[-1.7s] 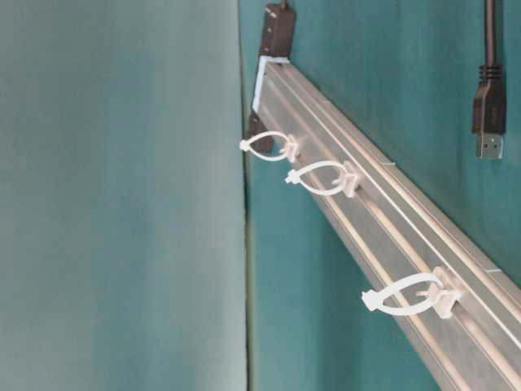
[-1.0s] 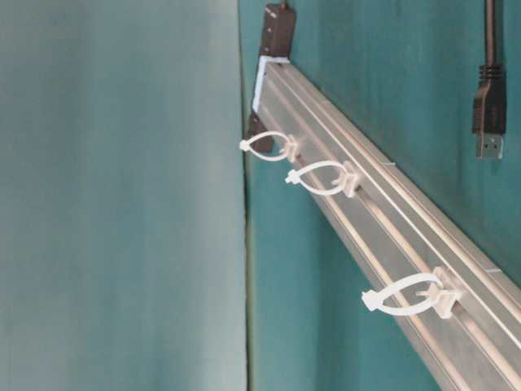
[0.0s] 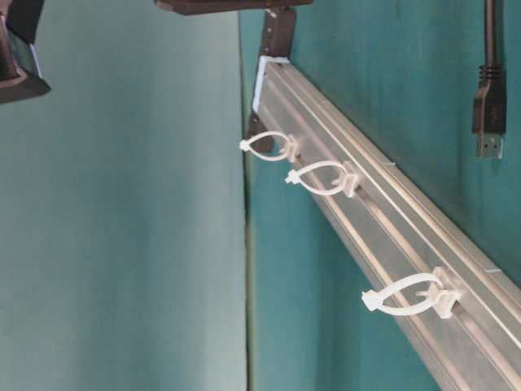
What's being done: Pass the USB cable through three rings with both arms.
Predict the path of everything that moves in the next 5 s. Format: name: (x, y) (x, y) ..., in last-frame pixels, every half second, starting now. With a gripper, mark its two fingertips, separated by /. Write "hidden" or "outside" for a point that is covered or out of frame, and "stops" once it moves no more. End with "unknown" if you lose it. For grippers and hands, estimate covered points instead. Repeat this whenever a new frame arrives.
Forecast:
black USB cable: (489, 94) (489, 94) (489, 94) (489, 94) (489, 94) (489, 94) (494, 86) (304, 74) (140, 52) (98, 62) (107, 56)
left gripper: (346, 0)/(311, 1) (419, 12)/(377, 23) (491, 24)/(443, 46) (519, 29)/(474, 51) (517, 28)/(482, 43) (514, 27)/(489, 36) (518, 22)/(503, 29) (337, 15)/(329, 22) (164, 2)/(158, 5) (118, 24)/(113, 29) (121, 26)/(118, 33)

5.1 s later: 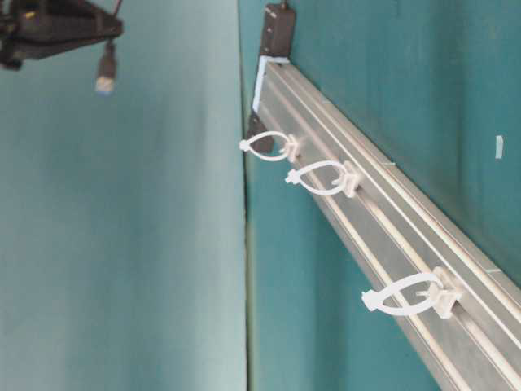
black USB cable: (109, 54) (145, 54) (182, 61) (214, 66) (240, 73) (254, 81) (261, 87) (268, 93) (274, 101) stops
left gripper: (123, 25)/(120, 32) (156, 34)/(152, 41) (190, 51)/(186, 59) (222, 65)/(218, 73) (249, 79)/(245, 87) (263, 93)/(259, 101) (270, 106)/(266, 114) (277, 119)/(272, 128) (285, 130)/(280, 138) stops

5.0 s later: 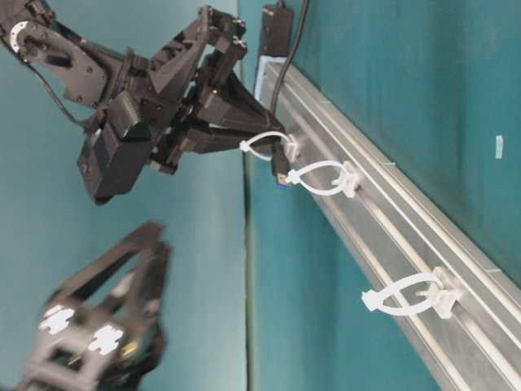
black USB cable: (274, 102) (274, 104) (274, 104) (274, 104) (275, 106) (276, 107) (278, 107) (282, 111) (273, 116) (270, 119) (268, 122)
left gripper: (285, 130)/(280, 138) (284, 133)/(279, 141) (284, 134)/(279, 142) (284, 134)/(279, 143) (285, 134)/(280, 143) (287, 134)/(281, 143) (289, 124)/(271, 144) (278, 106)/(250, 135) (244, 107)/(218, 127) (247, 133)/(227, 146) (258, 164)/(246, 170)
right gripper: (156, 223)/(165, 245) (235, 175)/(234, 203) (268, 160)/(261, 185) (289, 153)/(278, 174) (288, 159)/(280, 170) (287, 163)/(281, 169) (289, 165)/(283, 170) (293, 174)/(288, 178) (275, 186)/(270, 189) (259, 188)/(258, 192) (244, 188)/(249, 193)

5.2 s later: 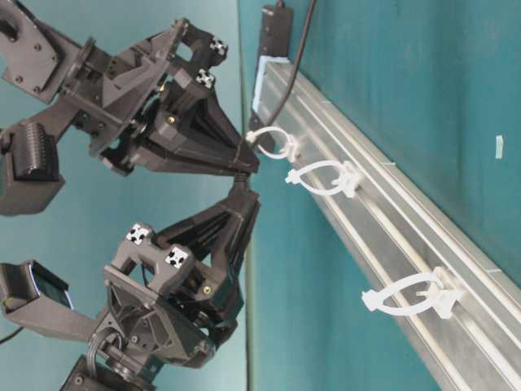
black USB cable: (269, 123) (269, 123) (275, 119) (281, 111) (283, 104) (285, 103) (284, 107) (286, 118) (289, 129) stops
left gripper: (258, 167)/(250, 173) (260, 167)/(252, 173) (278, 152)/(272, 159) (299, 144)/(293, 154) (309, 135)/(302, 147) (318, 136)/(310, 147) (325, 143)/(318, 155) (327, 155)/(321, 166) (329, 166)/(322, 177) stops
right gripper: (247, 191)/(255, 200) (250, 197)/(258, 209) (260, 232)/(271, 261) (222, 314)/(236, 333) (157, 371)/(183, 380) outside outside outside (148, 383)/(182, 385) (224, 273)/(243, 292) (302, 218)/(300, 243)

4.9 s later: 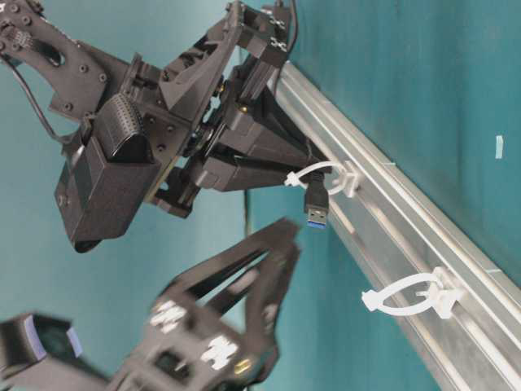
black USB cable: (289, 129) (289, 130) (289, 131) (289, 132) (289, 132) (288, 132) (284, 137) (287, 153) (296, 164) stops
left gripper: (329, 166)/(322, 177) (329, 166)/(322, 177) (329, 167)/(322, 177) (330, 166)/(323, 176) (331, 165)/(323, 175) (333, 160)/(313, 178) (325, 140)/(285, 171) (311, 139)/(266, 167) (297, 183)/(252, 201) (336, 203)/(285, 225) (318, 229)/(305, 237)
right gripper: (291, 222)/(294, 247) (341, 207)/(320, 228) (331, 194)/(319, 216) (327, 191)/(320, 208) (326, 193)/(322, 203) (327, 194)/(323, 203) (331, 203)/(326, 212) (326, 228)/(323, 236) (318, 258)/(325, 267) (296, 261)/(306, 271) (296, 263)/(306, 273)

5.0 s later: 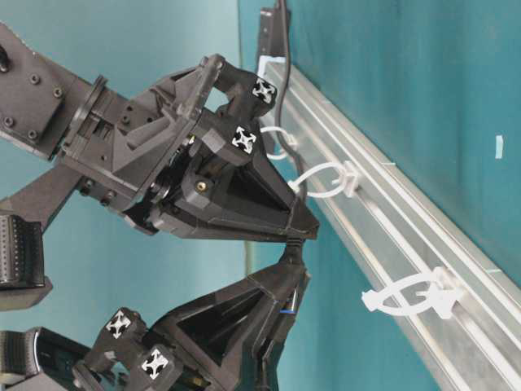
black USB cable: (297, 165) (299, 167) (300, 165) (308, 162) (317, 169) (325, 184) (335, 202) (342, 216) stops
left gripper: (317, 230)/(305, 237) (315, 233)/(305, 239) (336, 222)/(327, 232) (364, 212)/(355, 224) (382, 221)/(371, 233) (398, 240)/(385, 253) (415, 263)/(401, 277) (428, 281)/(414, 295) stops
right gripper: (296, 263)/(306, 273) (296, 269)/(306, 278) (258, 331)/(280, 344) outside outside outside outside outside outside (367, 376)/(373, 389) (453, 356)/(423, 389)

